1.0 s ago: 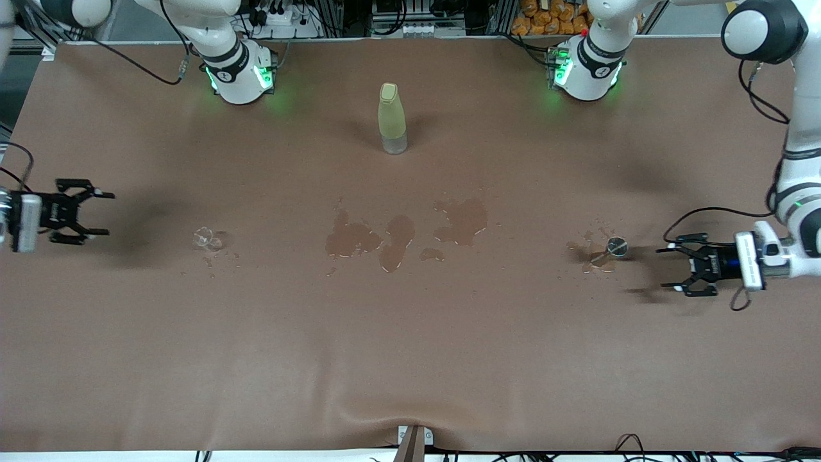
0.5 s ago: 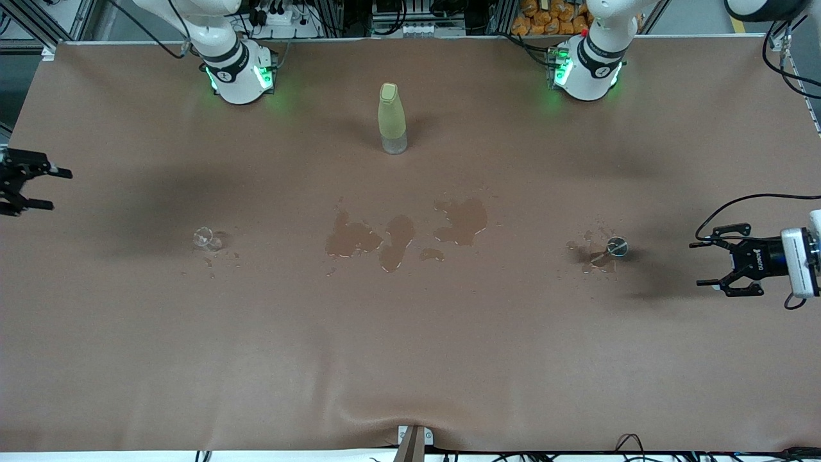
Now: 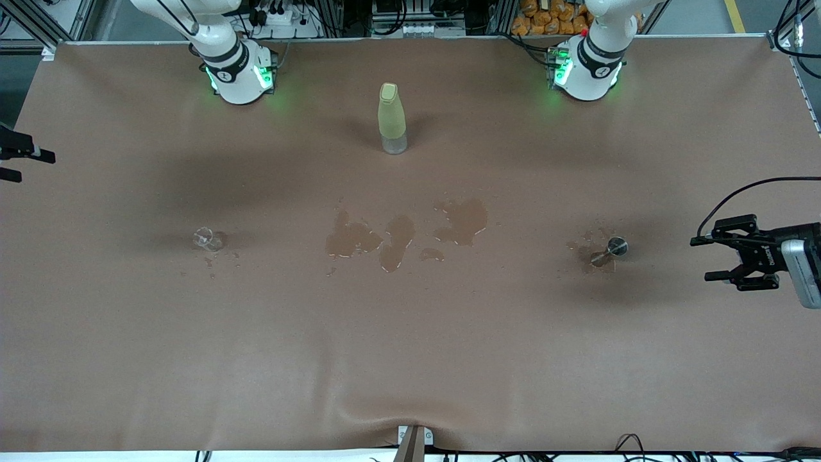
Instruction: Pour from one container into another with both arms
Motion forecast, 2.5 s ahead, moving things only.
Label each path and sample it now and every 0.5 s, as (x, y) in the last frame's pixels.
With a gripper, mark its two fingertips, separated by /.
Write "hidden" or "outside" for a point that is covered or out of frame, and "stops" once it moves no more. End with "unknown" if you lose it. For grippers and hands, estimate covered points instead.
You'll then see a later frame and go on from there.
robot's left gripper: (693, 244)/(707, 276) (687, 245)/(713, 270) (672, 240)/(719, 254) (689, 230)/(740, 236) (677, 196)/(729, 196) (696, 174)/(756, 172)
robot's right gripper: (23, 177)/(54, 159) (16, 161)/(61, 151) (40, 160)/(88, 154) (35, 164)/(87, 158) stops

